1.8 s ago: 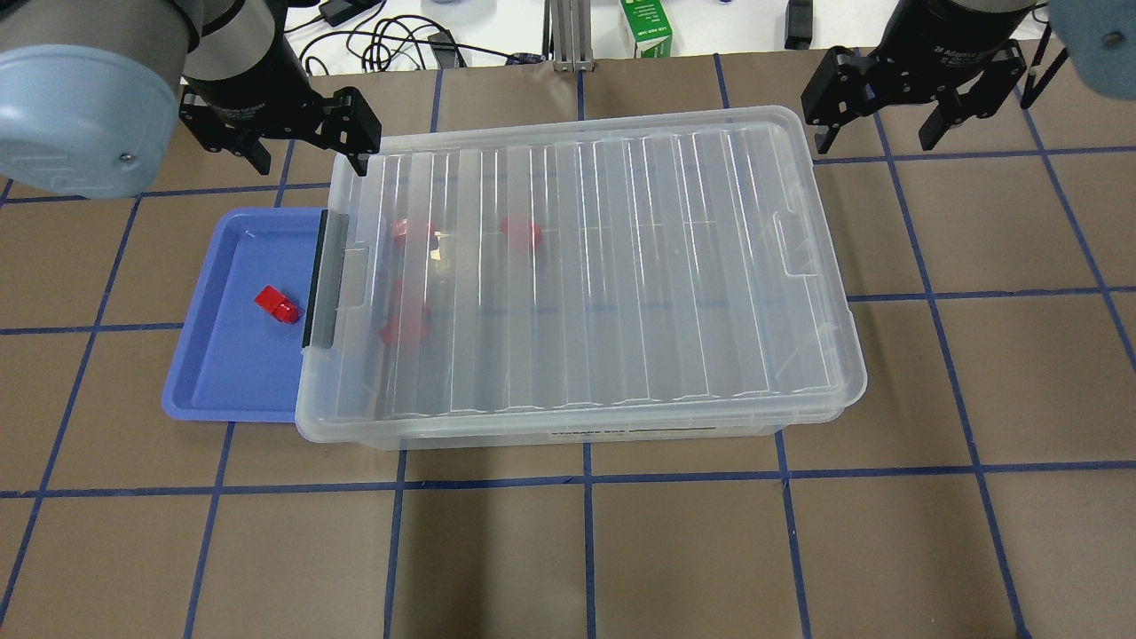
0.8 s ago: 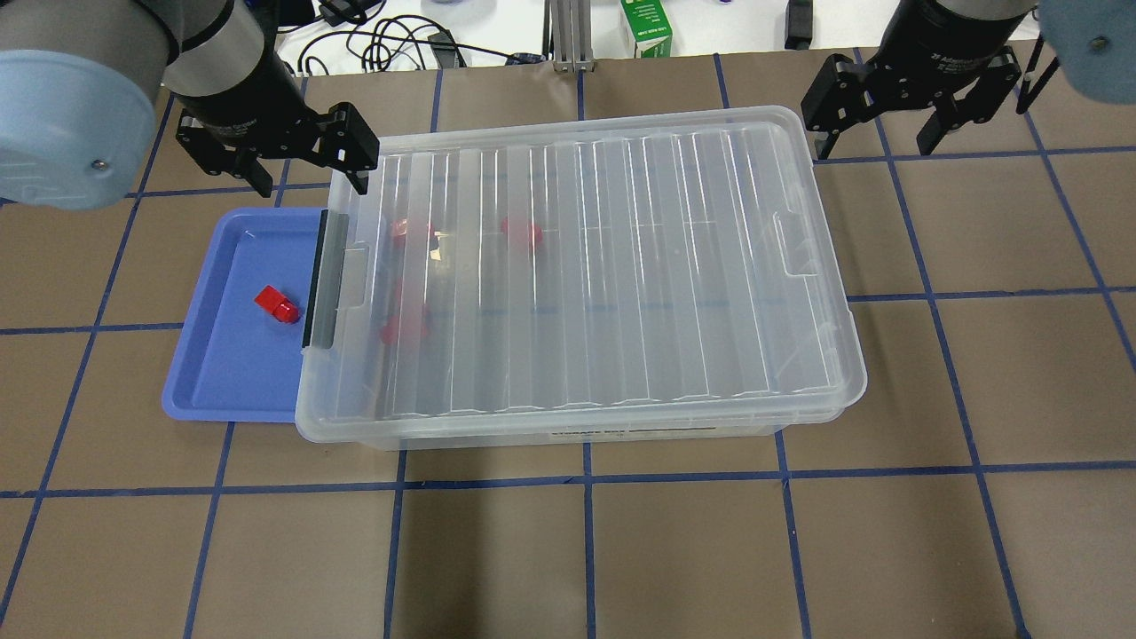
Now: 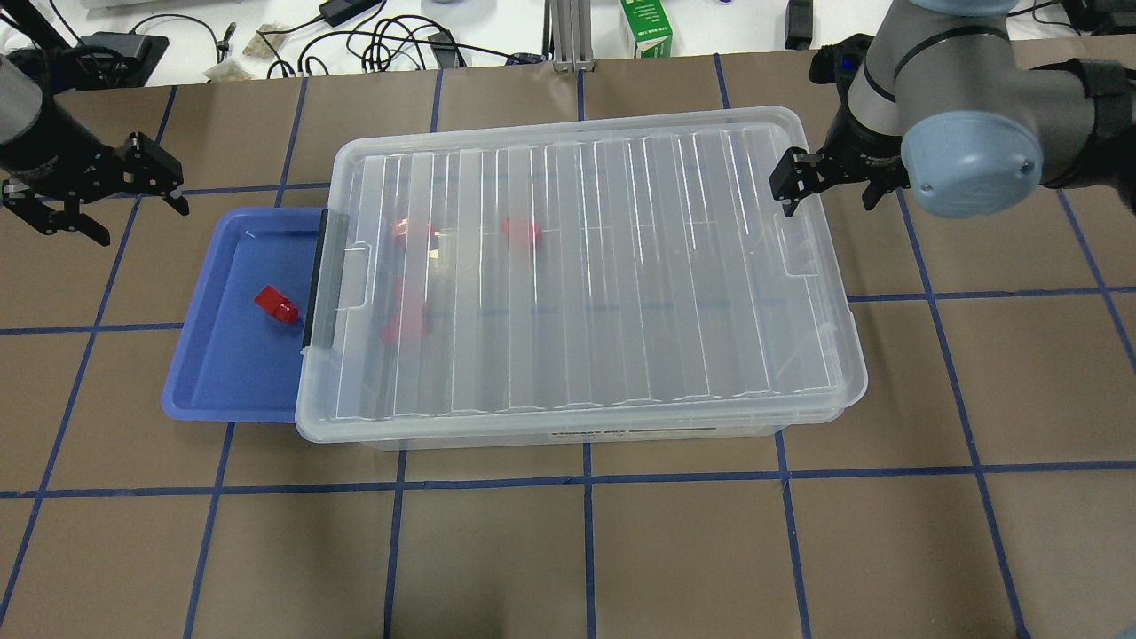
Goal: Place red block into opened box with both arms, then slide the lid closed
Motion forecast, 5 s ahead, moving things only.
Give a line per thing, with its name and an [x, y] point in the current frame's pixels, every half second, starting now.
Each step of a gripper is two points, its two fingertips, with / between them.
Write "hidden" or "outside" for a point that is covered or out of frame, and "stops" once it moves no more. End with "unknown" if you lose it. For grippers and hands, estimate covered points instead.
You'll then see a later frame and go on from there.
red block: [277, 305] [277, 305] [277, 305] [277, 305] [277, 305] [247, 273] [244, 220] [334, 222] [412, 235] [416, 256] [420, 270]
clear ribbed plastic lid: [577, 270] [593, 268] [618, 267] [646, 266] [677, 265] [705, 262] [718, 261] [732, 260] [745, 259] stops
robot's left gripper: [112, 237]/[185, 209] [151, 276]/[210, 241] [224, 295]/[275, 257] [245, 313]/[292, 277] [265, 315]/[292, 294] [249, 287]/[269, 275] [232, 225]/[256, 213] [344, 217]/[370, 205] [406, 238]/[431, 228] [407, 268]/[432, 258] [405, 277]/[431, 266]
robot's right gripper: [790, 209]/[863, 204] [811, 209]/[884, 204] [836, 207]/[909, 202] [861, 204]/[935, 200] [887, 203]/[962, 201] [916, 203]/[991, 203] [927, 199]/[1004, 200] [941, 200]/[1018, 201] [953, 199]/[1031, 201] [959, 198]/[1038, 201] [963, 181]/[1044, 184]

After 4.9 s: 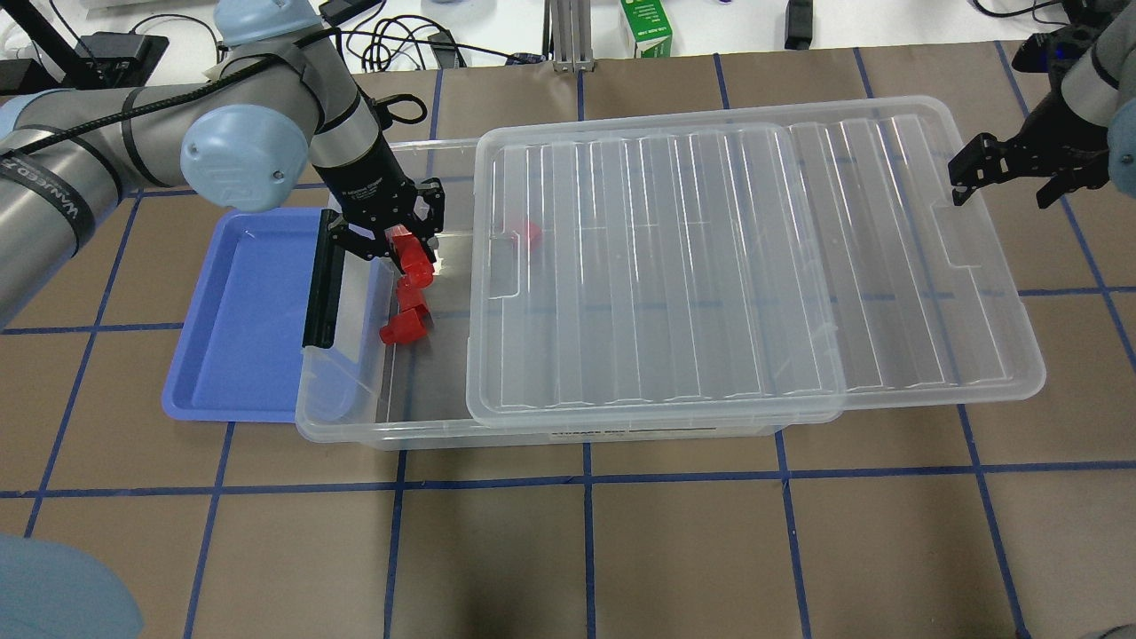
red block: [414, 261] [436, 292] [451, 312] stops
clear ribbed plastic lid: [751, 259] [751, 259] [751, 259] [751, 259] [751, 259] [751, 259] [751, 259] [751, 259] [734, 261] [698, 265] [645, 267]
robot's left gripper: [406, 276]/[430, 266] [381, 261]/[435, 239] [332, 197]/[407, 166] [245, 184]/[338, 175] [238, 188]/[331, 183] stops
robot's right gripper: [961, 192]/[1041, 195] [975, 142]/[1064, 144] [913, 127]/[1015, 131] [834, 139]/[937, 144] [928, 113]/[1032, 117] [1049, 138]/outside [1029, 193]/[1110, 193] [1010, 222]/[1088, 223] [990, 227]/[1067, 228] [944, 231]/[1022, 233] [895, 229]/[973, 232]

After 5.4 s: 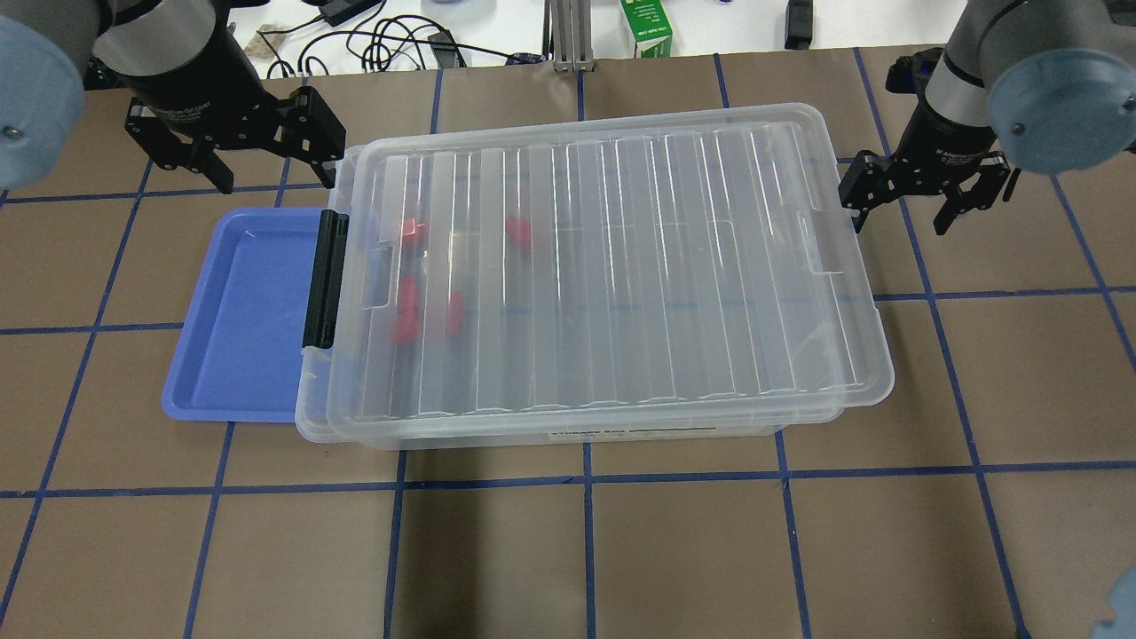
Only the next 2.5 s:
clear ribbed plastic lid: [603, 270] [583, 271] stops
robot's right gripper: [857, 227]/[935, 230] [836, 222]/[914, 222] [851, 176]/[933, 174] [884, 125]/[982, 125] [807, 138]/[909, 143] [789, 147]/[890, 152]

